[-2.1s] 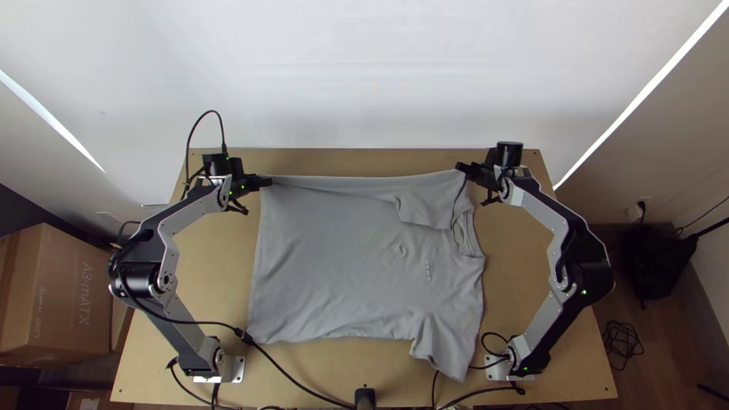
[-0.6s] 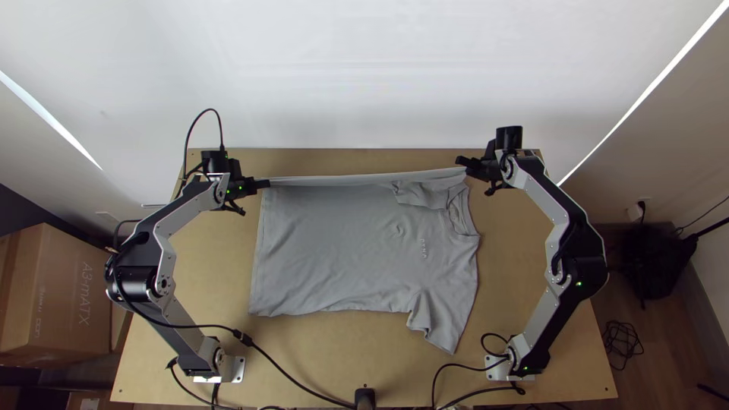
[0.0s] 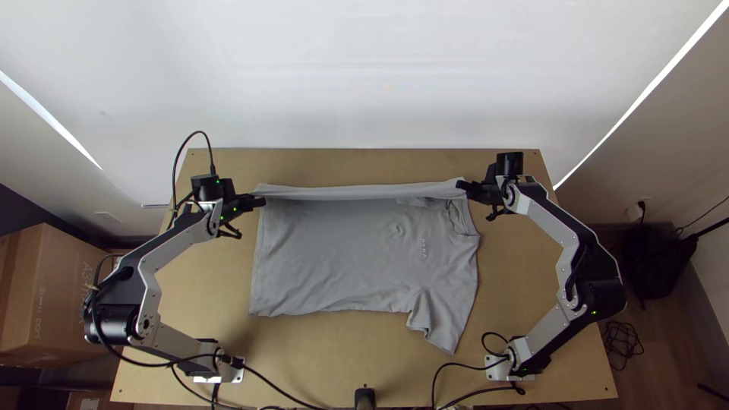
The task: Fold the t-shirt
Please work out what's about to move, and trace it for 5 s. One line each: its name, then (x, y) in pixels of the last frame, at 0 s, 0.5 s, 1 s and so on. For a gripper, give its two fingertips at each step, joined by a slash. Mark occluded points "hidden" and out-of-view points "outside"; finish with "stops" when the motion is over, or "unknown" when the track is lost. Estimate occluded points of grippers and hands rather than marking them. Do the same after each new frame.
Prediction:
gray t-shirt: (369, 253) (369, 253) (369, 253) (369, 253) (369, 253) (369, 253) (369, 253) (369, 253) (370, 252) (371, 248) (369, 233)
robot's left gripper: (242, 201)/(268, 197) (237, 214)/(263, 210) (220, 211)/(248, 206) (216, 208)/(245, 204) (215, 213)/(244, 210) (224, 277)/(247, 290) (233, 310)/(251, 332) (247, 306)/(265, 326) (243, 297)/(262, 317) (240, 293)/(260, 312) (240, 254)/(263, 269)
robot's right gripper: (455, 186)/(480, 194) (464, 195)/(490, 205) (469, 241)/(498, 252) (463, 285)/(491, 296) (459, 286)/(486, 296) (458, 286)/(485, 296) (472, 291)/(472, 291) (458, 288)/(482, 295) (464, 284)/(491, 294) (472, 276)/(496, 284) (485, 244)/(485, 244)

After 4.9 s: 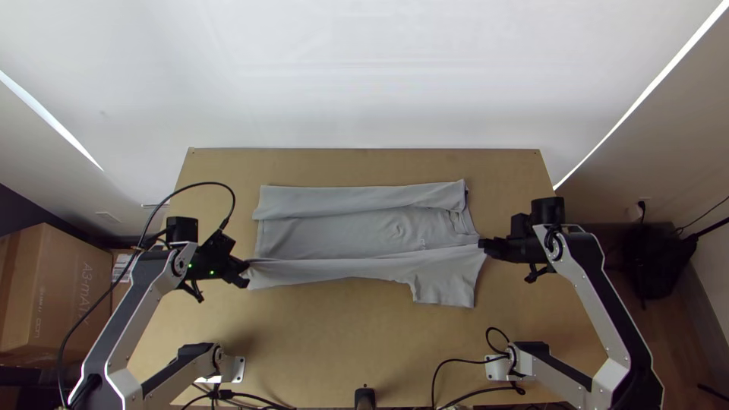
gray t-shirt: (370, 236) (364, 222) (364, 216) (363, 212) (363, 212) (363, 212) (365, 212) (365, 212) (350, 210) (334, 209) (336, 209)
robot's left gripper: (240, 261)/(262, 277) (239, 214)/(263, 226) (245, 191)/(268, 200) (253, 189)/(276, 196) (238, 195)/(259, 195) (245, 213)/(263, 210) (271, 216)/(288, 215) (285, 213)/(304, 212) (219, 223)/(238, 216) (258, 199)/(278, 199) (322, 190)/(344, 193)
robot's right gripper: (485, 250)/(485, 250) (478, 219)/(478, 219) (468, 186)/(468, 186) (447, 177)/(472, 184) (462, 154)/(484, 168) (471, 139)/(479, 162) (473, 136)/(481, 160) (475, 135)/(484, 158) (480, 143)/(488, 166) (474, 150)/(482, 172) (470, 155)/(480, 176)

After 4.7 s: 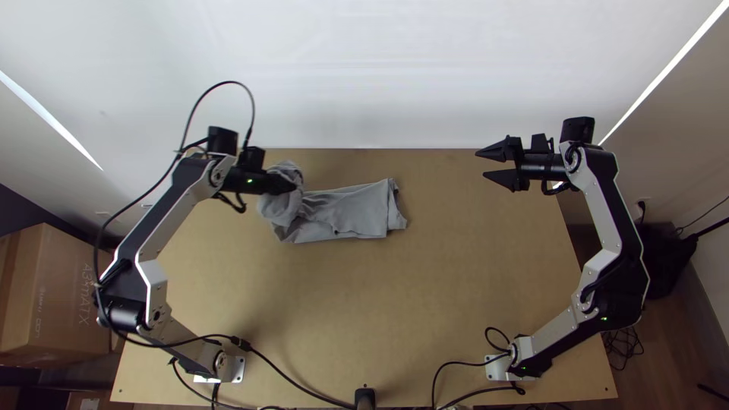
gray t-shirt: (328, 208) (341, 210) (354, 211) (361, 210) (361, 210) (360, 210) (368, 206) (429, 192) (475, 186) (491, 189) (507, 192)
robot's left gripper: (288, 189)/(309, 191) (339, 191)/(361, 194) (379, 193)/(402, 200) (361, 137)/(385, 139) (263, 95)/(292, 94) (203, 103)/(234, 98) (173, 103)/(205, 95) (177, 105)/(209, 98) (192, 108)/(223, 102) (185, 106)/(217, 101) (140, 111)/(179, 109)
robot's right gripper: (472, 151)/(482, 173) (468, 157)/(478, 179) (457, 171)/(469, 190) (419, 198)/(435, 211) (408, 193)/(425, 204) (382, 195)/(400, 202) (371, 201)/(389, 208) (447, 180)/(461, 195) (520, 186)/(530, 206) (579, 145)/(603, 163) (676, 89)/(717, 111)

